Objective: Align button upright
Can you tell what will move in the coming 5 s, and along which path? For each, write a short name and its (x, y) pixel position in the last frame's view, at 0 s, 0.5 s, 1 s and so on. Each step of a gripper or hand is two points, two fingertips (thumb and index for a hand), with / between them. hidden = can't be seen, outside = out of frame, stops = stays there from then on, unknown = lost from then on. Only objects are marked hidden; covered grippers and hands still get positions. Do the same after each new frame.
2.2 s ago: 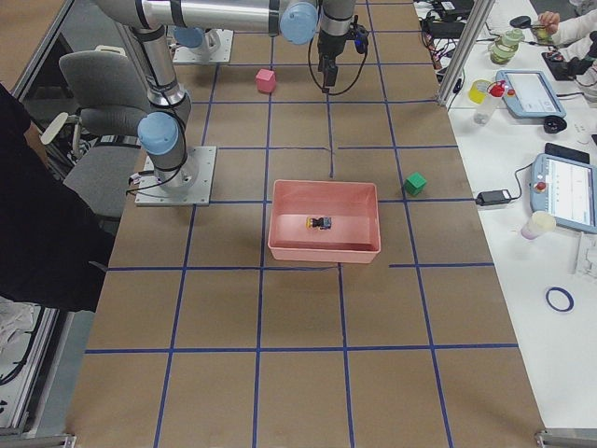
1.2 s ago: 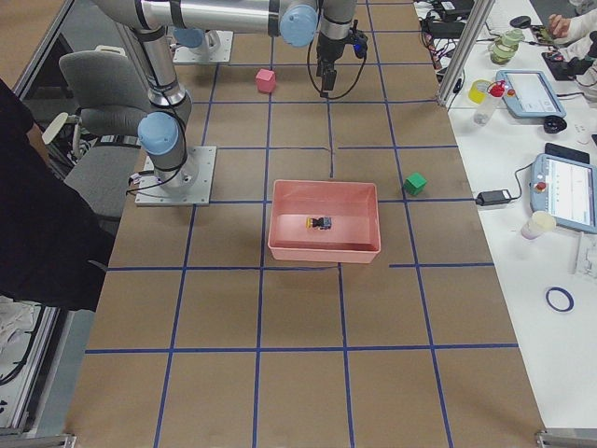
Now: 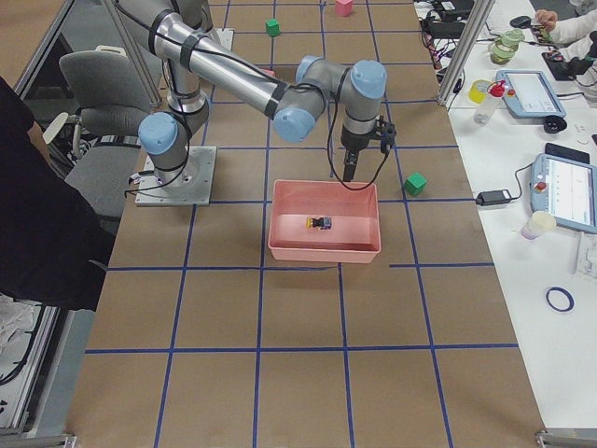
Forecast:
yellow-capped black push button: (319, 223) (319, 223) (319, 223) (319, 223) (321, 221) (327, 218) (337, 201) (350, 170) (364, 139) (362, 111) (358, 97)
hand on the left: outside outside outside outside outside outside outside outside (91, 39)/(101, 46) (108, 47)/(118, 51) (114, 50)/(126, 54)
robot's right gripper: (350, 156)/(346, 179) (346, 190)/(341, 212) (333, 200)/(331, 222) (328, 209)/(325, 231) (322, 211)/(319, 229) (322, 217)/(320, 226) (335, 203)/(333, 213) (353, 174)/(353, 183) (360, 127)/(361, 134) (361, 104)/(361, 110) (356, 95)/(355, 101)

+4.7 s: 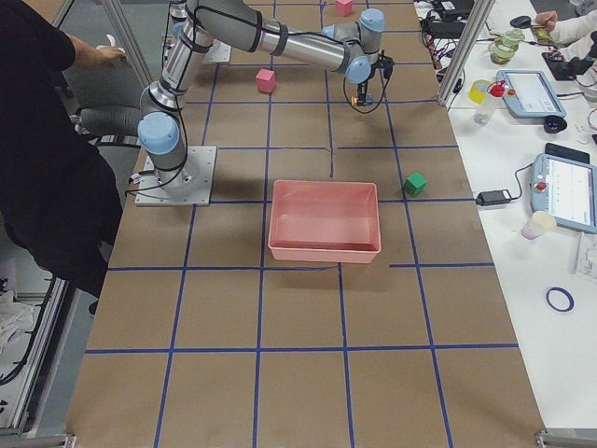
yellow-capped black push button: (362, 100) (355, 95) (351, 94) (349, 93) (349, 93) (349, 93) (349, 93) (349, 93) (350, 92) (351, 90) (352, 87)
robot's left gripper: outside outside outside outside (327, 12)/(326, 24) (330, 42)/(328, 54) (337, 67)/(333, 77) (342, 81)/(336, 91) (345, 87)/(338, 96) (347, 90)/(343, 96) (351, 84)/(349, 88)
robot's right gripper: (360, 100)/(360, 106) (353, 94)/(353, 100) (349, 90)/(348, 97) (351, 79)/(350, 94) (360, 83)/(361, 99) (354, 93)/(353, 111) (342, 101)/(340, 118) (339, 97)/(337, 114) (337, 87)/(336, 104) stops

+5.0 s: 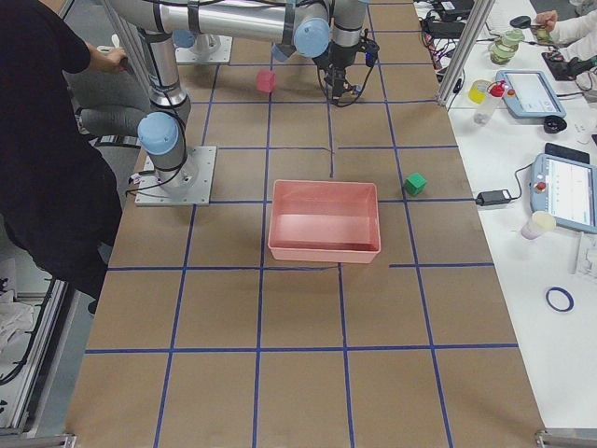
yellow-capped black push button: (352, 88) (352, 79) (345, 80) (338, 81) (332, 83) (331, 90) (331, 92) stops
robot's left gripper: (351, 85)/(348, 89) (352, 76)/(351, 79) (342, 68)/(343, 71) (326, 71)/(330, 74) (327, 80)/(332, 84) (328, 84)/(333, 87) (326, 86)/(334, 91) (331, 69)/(344, 77) (337, 35)/(347, 42) (334, 5)/(337, 14) outside/(322, 3)

